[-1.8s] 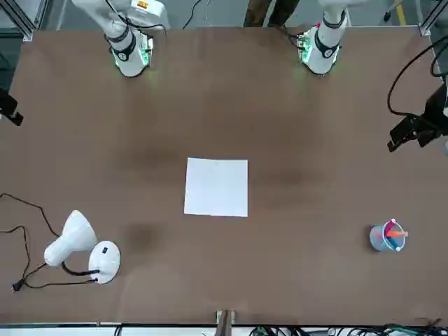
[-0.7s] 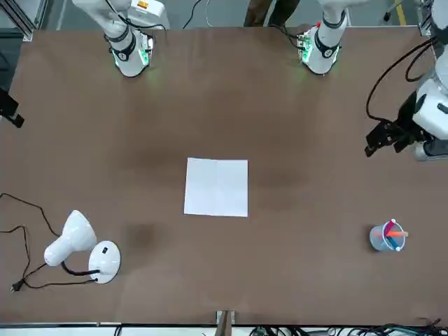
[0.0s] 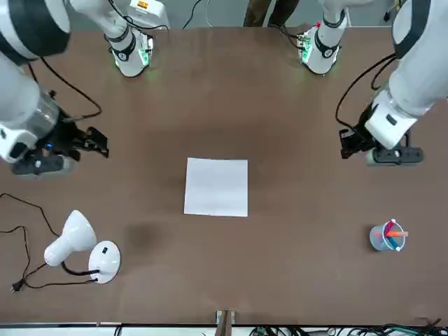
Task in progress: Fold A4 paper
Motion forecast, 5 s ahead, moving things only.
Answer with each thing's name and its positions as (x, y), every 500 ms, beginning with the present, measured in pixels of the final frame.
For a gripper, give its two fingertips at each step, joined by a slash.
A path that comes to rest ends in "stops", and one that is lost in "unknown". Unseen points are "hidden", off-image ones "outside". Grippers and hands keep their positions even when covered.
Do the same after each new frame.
left gripper: (107, 158)/(108, 149) (136, 161)/(138, 153) (156, 163)/(158, 156) (159, 169)/(161, 162) (162, 176)/(165, 169) (169, 177)/(170, 172) (175, 178)/(176, 173) (182, 178)/(183, 173) (186, 180)/(186, 175) stops
right gripper: (344, 158)/(342, 151) (295, 167)/(293, 161) (258, 178)/(256, 173) (244, 191)/(242, 186) (238, 198)/(236, 194) stops

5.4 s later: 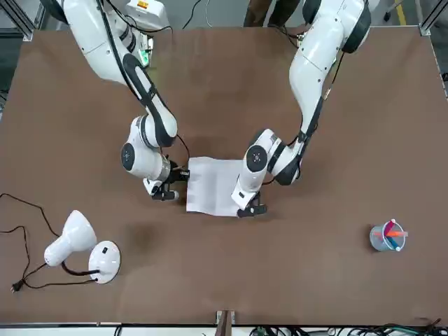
white A4 paper sheet: (217, 187) (217, 186) (218, 186) (221, 186) (225, 187) (228, 187) (230, 186) stops
left gripper: (190, 180)/(190, 174) (190, 175)/(191, 171) (191, 171)/(192, 169) (199, 170)/(199, 167) (206, 168)/(207, 165) (214, 167)/(214, 164) (218, 169)/(218, 166) (223, 167)/(223, 165) stops
right gripper: (237, 200)/(234, 195) (237, 200)/(234, 195) (237, 200)/(234, 195) (237, 200)/(234, 195) (237, 200)/(234, 195) (237, 200)/(234, 195) (237, 200)/(234, 195) (237, 200)/(234, 195) (239, 202)/(237, 198) (247, 208)/(245, 204) (260, 219)/(258, 213)

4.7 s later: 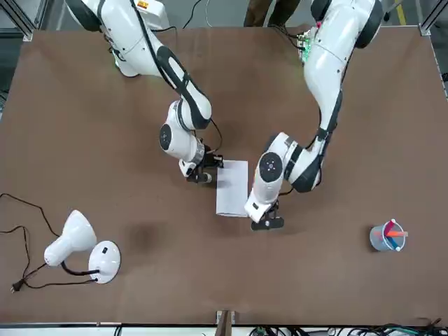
left gripper: (223, 167)/(223, 164) (223, 169)/(224, 166) (225, 174)/(225, 170) (224, 181)/(224, 178) (224, 188)/(225, 185) (223, 195)/(223, 192) (223, 204)/(223, 200) (223, 210)/(223, 206) (221, 215)/(222, 211) (208, 206)/(209, 201) (177, 175)/(178, 170)
right gripper: (251, 211)/(249, 206) (266, 224)/(264, 219) (283, 241)/(281, 235) (295, 248)/(292, 241) (323, 254)/(320, 246) (369, 226)/(367, 218) (393, 156)/(391, 148) (396, 127)/(393, 119) (390, 133)/(387, 126) (385, 143)/(383, 135) (385, 144)/(382, 136)

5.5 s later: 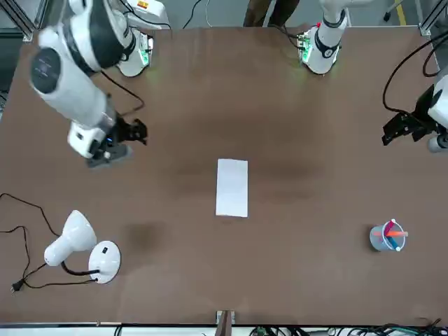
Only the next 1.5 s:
left gripper: (146, 145)/(146, 139) (108, 142)/(109, 136) (70, 138)/(72, 132) (32, 135)/(35, 128)

